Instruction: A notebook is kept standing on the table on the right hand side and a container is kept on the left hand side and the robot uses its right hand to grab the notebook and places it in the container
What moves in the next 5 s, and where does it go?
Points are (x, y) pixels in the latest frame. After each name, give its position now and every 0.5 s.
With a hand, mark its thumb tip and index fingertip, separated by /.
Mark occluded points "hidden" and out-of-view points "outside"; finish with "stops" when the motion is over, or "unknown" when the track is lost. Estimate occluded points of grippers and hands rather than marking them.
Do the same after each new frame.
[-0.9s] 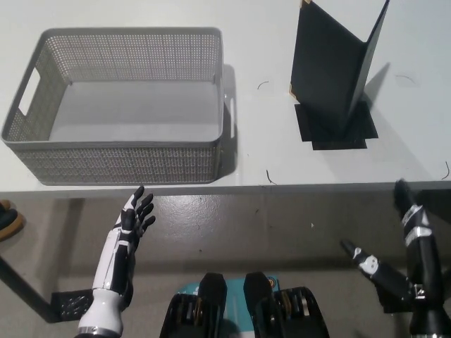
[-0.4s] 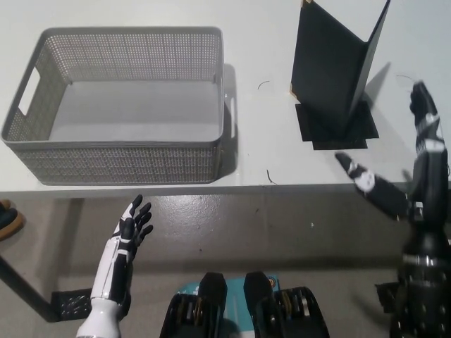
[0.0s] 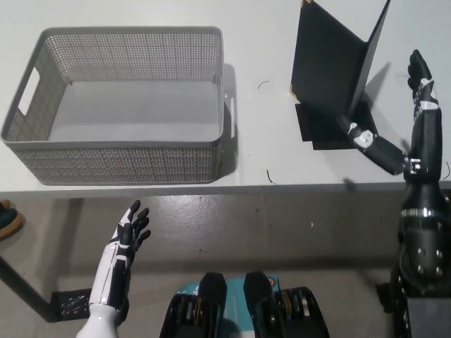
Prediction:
black notebook: (338, 66) (338, 66) (336, 61) (325, 34) (273, 11) (174, 17) (137, 49) (149, 87) (150, 121) (154, 134) (154, 134)
left robot hand: (128, 225)/(138, 201) (125, 228)/(135, 204) (126, 235)/(135, 212) (127, 238)/(136, 215) (129, 241)/(138, 218) (138, 246)/(146, 223) (147, 250)/(155, 226) (152, 251)/(160, 227) (153, 253)/(162, 229) (152, 256)/(159, 232) (149, 258)/(156, 234)
right robot hand: (339, 118)/(416, 51) (330, 94)/(383, 45) (326, 46)/(363, 39) (324, 15)/(363, 11) outside (120, 0)/(159, 0) (121, 13)/(158, 1) (110, 21)/(157, 1) (107, 8)/(185, 0) (221, 80)/(292, 36) (354, 253)/(403, 180)

